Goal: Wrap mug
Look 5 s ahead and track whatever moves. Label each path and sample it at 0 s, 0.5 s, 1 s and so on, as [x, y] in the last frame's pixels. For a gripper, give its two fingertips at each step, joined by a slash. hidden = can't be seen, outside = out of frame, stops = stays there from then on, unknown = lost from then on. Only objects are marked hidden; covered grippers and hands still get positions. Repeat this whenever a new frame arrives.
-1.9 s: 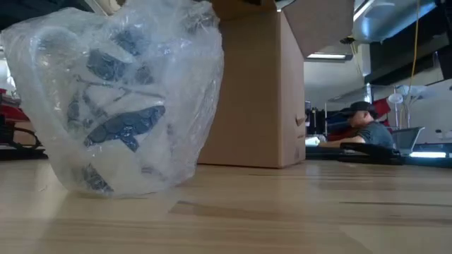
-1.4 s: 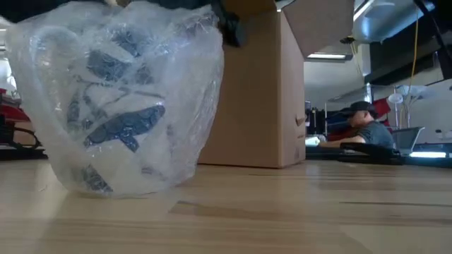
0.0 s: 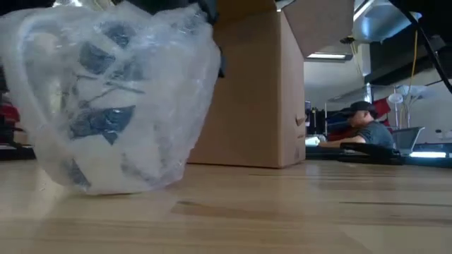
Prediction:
white mug with blue whale pattern: [100, 106] [124, 101] [125, 103] [148, 104] [151, 104] [153, 104] [155, 104] [158, 104] [161, 103] stops
clear bubble wrap: [111, 95] [136, 92] [131, 90] [161, 90] [171, 95] [174, 94] [178, 94] [181, 96] [183, 98] stops
left gripper: [74, 53]/[53, 60] [88, 99]/[60, 106] [102, 138]/[74, 148] [127, 131]/[106, 152] [131, 145]/[109, 161] [92, 112]/[79, 146] [75, 86]/[66, 125] [91, 70]/[81, 96] [107, 55]/[97, 67] [117, 46]/[106, 49] [114, 40]/[103, 44]
right gripper: [145, 64]/[157, 67] [162, 64]/[173, 67] [162, 64]/[173, 67] [180, 60]/[191, 64] [184, 60]/[194, 64] [184, 60]/[194, 64] [183, 59]/[194, 63] [182, 58]/[193, 62] [181, 57]/[191, 61] [177, 52]/[194, 56] [172, 43]/[203, 47]

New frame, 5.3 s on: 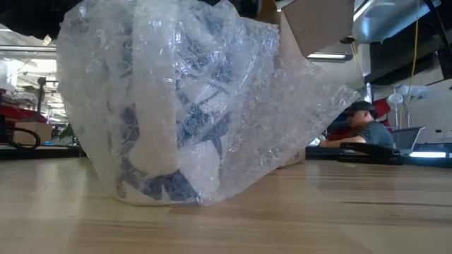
white mug with blue whale pattern: [162, 103] [162, 103] [162, 103] [155, 92] [67, 14] hidden hidden hidden hidden hidden hidden
clear bubble wrap: [186, 99] [184, 99] [183, 98] [187, 88] [99, 25] hidden hidden hidden hidden hidden hidden
left gripper: [109, 32]/[99, 37] [88, 25]/[71, 35] [74, 31]/[50, 56] outside outside outside [51, 78]/[44, 85] [51, 71]/[43, 93] [51, 60]/[42, 106] [67, 54]/[59, 86] [87, 55]/[81, 71]
right gripper: [169, 39]/[212, 42] [173, 42]/[205, 46] [179, 45]/[196, 49] [177, 32]/[191, 35] outside outside outside outside outside outside outside

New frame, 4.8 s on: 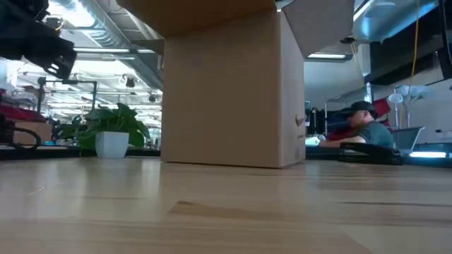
left gripper: [76, 51]/[69, 74] [103, 62]/[99, 66] [117, 73]/[114, 77] [121, 77]/[118, 81] stops
right gripper: outside outside [240, 18]/[249, 20] [239, 39]/[247, 41] [237, 64]/[245, 66] [232, 75]/[247, 77] [226, 74]/[255, 77] [229, 56]/[257, 60] [233, 28]/[260, 32] outside outside

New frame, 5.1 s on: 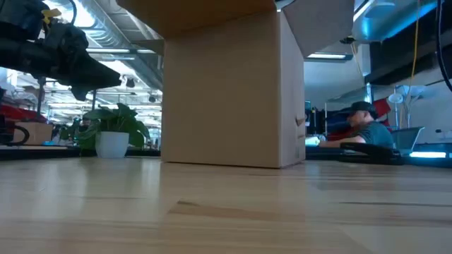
right gripper: outside outside outside [355, 27]/[359, 32] [346, 81]/[349, 84] [338, 107]/[342, 110] [339, 87]/[342, 92] [346, 68]/[348, 73] stops

